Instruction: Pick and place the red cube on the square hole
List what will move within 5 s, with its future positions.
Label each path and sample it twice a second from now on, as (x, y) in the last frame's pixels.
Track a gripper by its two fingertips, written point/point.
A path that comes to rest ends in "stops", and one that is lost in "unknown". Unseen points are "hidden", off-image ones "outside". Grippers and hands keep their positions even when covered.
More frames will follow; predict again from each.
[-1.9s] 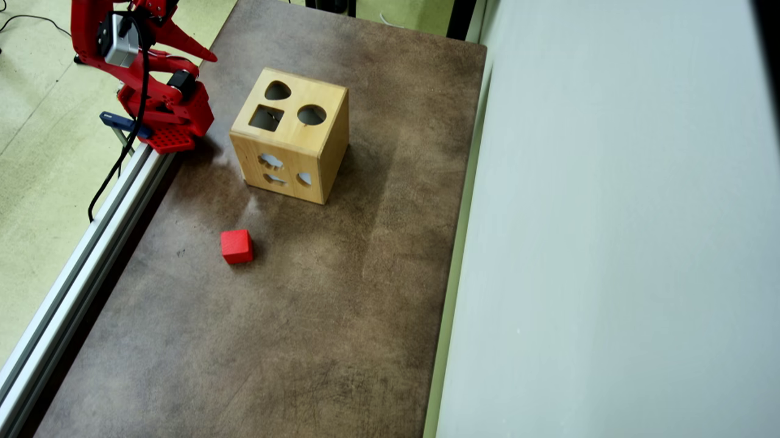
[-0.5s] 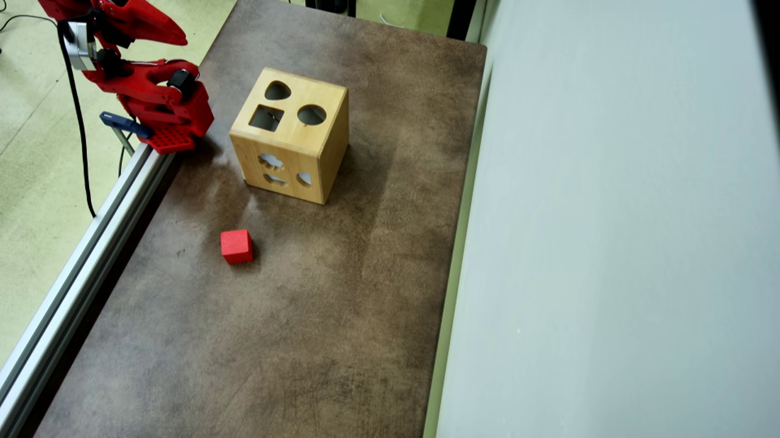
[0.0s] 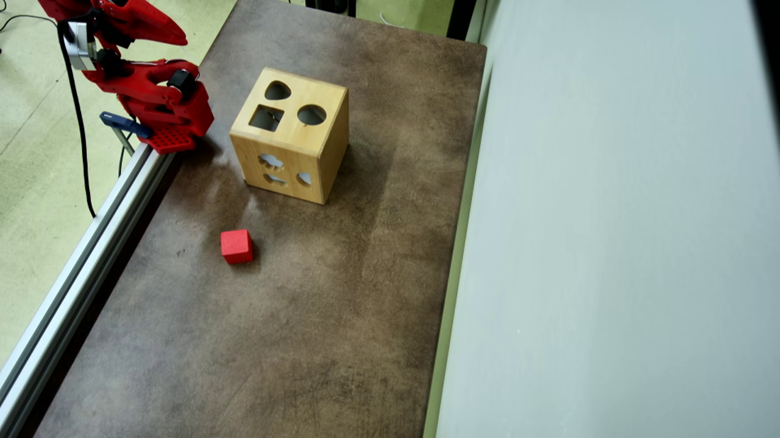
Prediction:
gripper: (192, 46)/(192, 45) (192, 46)/(192, 45) (211, 50)/(212, 49) (188, 118)/(190, 117) (193, 154)/(197, 153) (197, 160)/(200, 159) (210, 189)/(214, 188) (211, 189)/(244, 189) (205, 189)/(256, 190) (204, 189)/(258, 191) (208, 197)/(261, 201)

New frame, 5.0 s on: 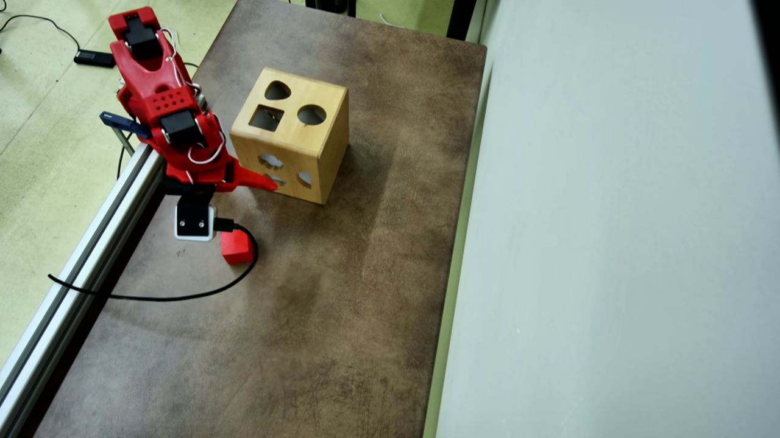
gripper: (208, 197)/(261, 201) (220, 221)/(271, 225) (221, 225)/(272, 225) (210, 230)/(261, 228) (214, 248)/(264, 244) (221, 247)/(271, 241) (222, 245)/(270, 240) (222, 245)/(270, 240) (222, 246)/(253, 244) (222, 246)/(245, 246) (222, 246)/(240, 246)

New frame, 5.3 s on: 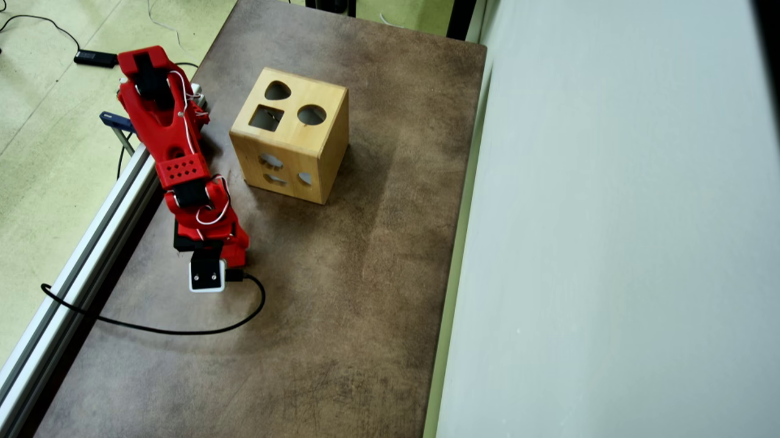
red cube: (230, 251) (220, 218) (209, 186) (220, 149) (245, 109) (257, 97) (255, 106) (261, 110) stops
gripper: (217, 250)/(235, 250) (200, 240)/(218, 243) (182, 188)/(196, 194) (232, 152)/(249, 149) (241, 110)/(258, 110) (250, 100)/(267, 100) (245, 105)/(262, 107) (252, 109)/(269, 112) (255, 105)/(272, 107) (253, 110)/(271, 113) (253, 110)/(270, 113)

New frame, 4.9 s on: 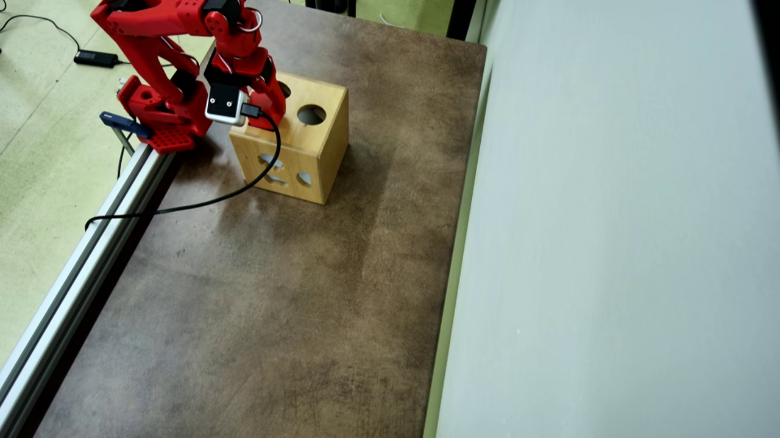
gripper: (253, 110)/(270, 113) (248, 108)/(265, 112) (248, 108)/(265, 112) (244, 101)/(261, 104) (248, 102)/(265, 104) (251, 102)/(267, 105) (251, 102)/(267, 105) (253, 107)/(269, 111) (253, 107)/(269, 111) (252, 106)/(277, 113) (246, 95)/(315, 114)

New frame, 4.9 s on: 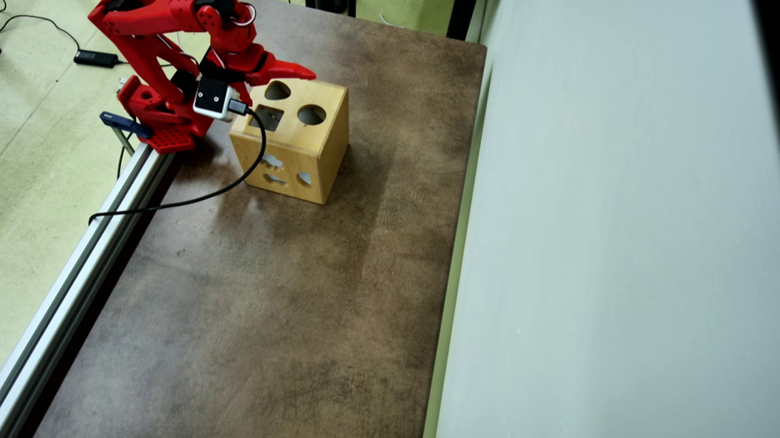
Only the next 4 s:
gripper: (246, 96)/(314, 114) (246, 95)/(315, 113) (246, 95)/(315, 113) (239, 93)/(308, 114) (235, 87)/(304, 102) (228, 77)/(292, 79) (214, 63)/(264, 44) (202, 53)/(235, 18) (194, 48)/(216, 4)

